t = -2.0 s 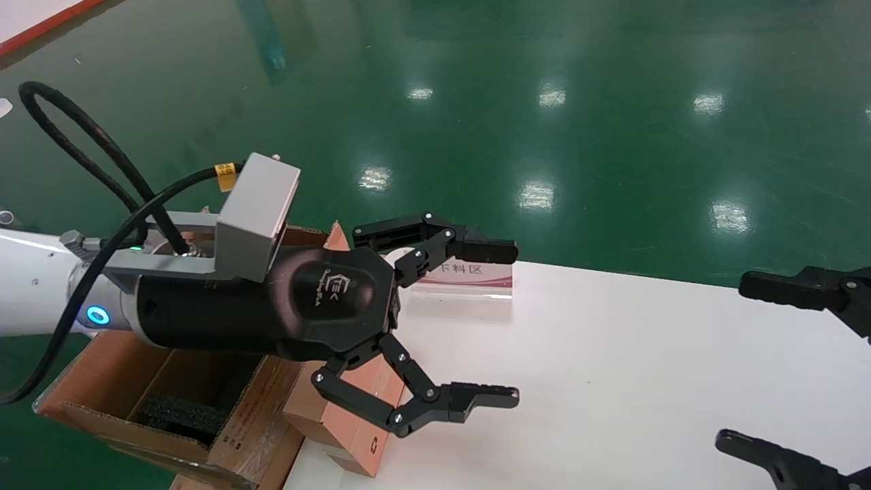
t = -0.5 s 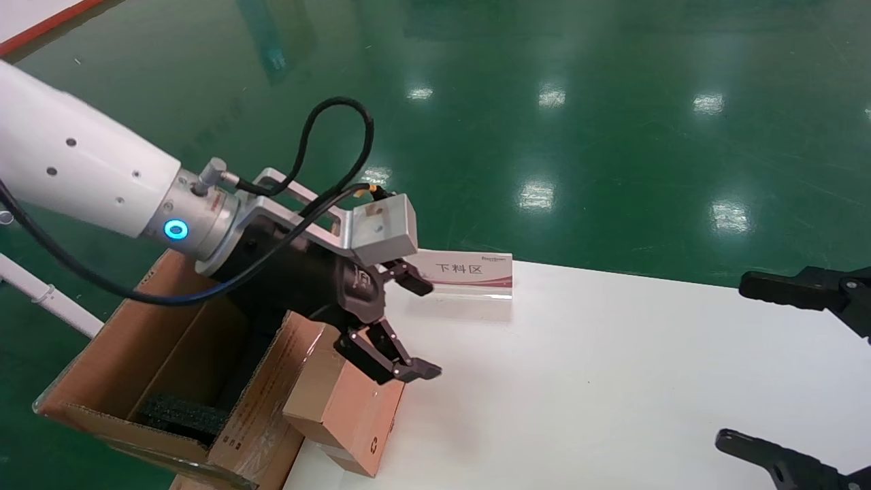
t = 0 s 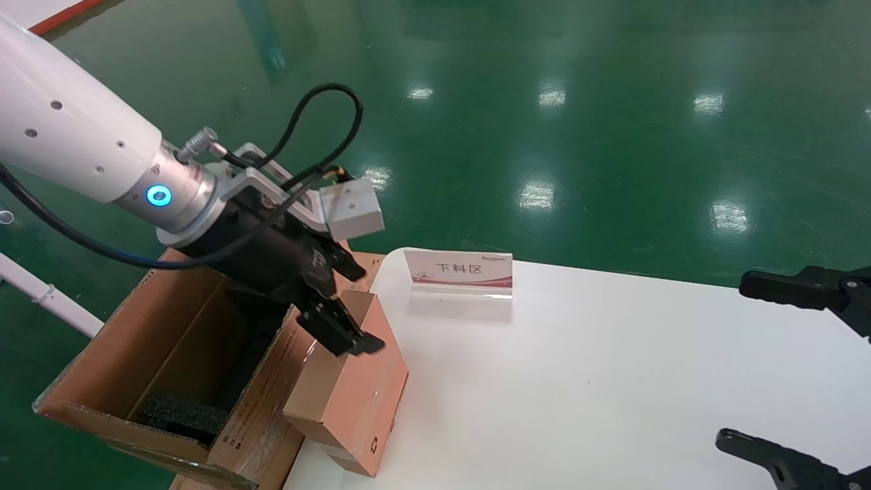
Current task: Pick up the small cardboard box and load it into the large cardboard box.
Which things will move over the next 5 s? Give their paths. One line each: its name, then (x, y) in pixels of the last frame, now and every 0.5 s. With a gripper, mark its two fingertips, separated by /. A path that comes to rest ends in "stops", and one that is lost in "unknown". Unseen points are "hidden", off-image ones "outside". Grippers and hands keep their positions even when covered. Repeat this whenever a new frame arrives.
small cardboard box: (348, 382) (348, 382) (348, 382) (346, 382) (345, 381) (344, 381) (342, 381) (339, 382) (358, 333) (338, 208) (251, 156)
robot's left gripper: (390, 349)/(382, 287) (359, 356)/(347, 298) (355, 379)/(342, 322) (354, 390)/(340, 334) (353, 388)/(338, 332) (353, 388)/(339, 333) (353, 384)/(342, 340) (353, 375)/(346, 351) (367, 322)/(359, 304) (341, 173)/(329, 161) (236, 107)/(223, 94)

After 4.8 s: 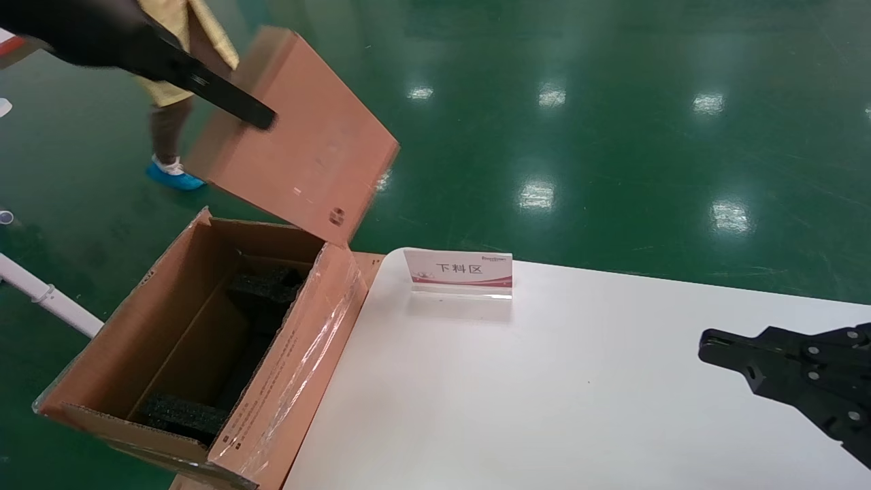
small cardboard box: (293, 137) (190, 183) (139, 253) (140, 298) (139, 314) (123, 308) (123, 304) (130, 300) (137, 296) (146, 302) (152, 312)
robot's left gripper: (281, 118)/(268, 106) (184, 140)/(172, 126) (156, 240)/(144, 227) (161, 273)/(149, 262) (157, 291)/(145, 281) (144, 287)/(130, 277) (144, 283)/(131, 273) (151, 273)/(140, 265) (155, 274)/(144, 266) (160, 283)/(150, 275) (164, 294)/(153, 286)

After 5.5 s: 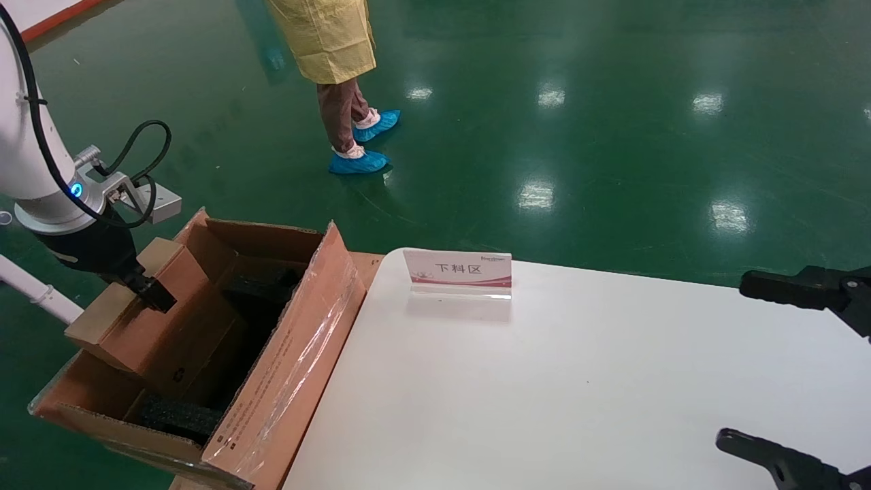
small cardboard box: (157, 323) (154, 321) (183, 337) (210, 356) (226, 370) stops
robot's left gripper: (164, 301)/(154, 294) (163, 302)/(153, 294) (166, 304)/(148, 290) (187, 297)/(156, 273) (269, 257)/(240, 223) (326, 242)/(302, 203) (410, 276)/(393, 225) (490, 326)/(481, 255) (538, 373)/(536, 273) (527, 405)/(531, 273) (515, 412)/(519, 272)

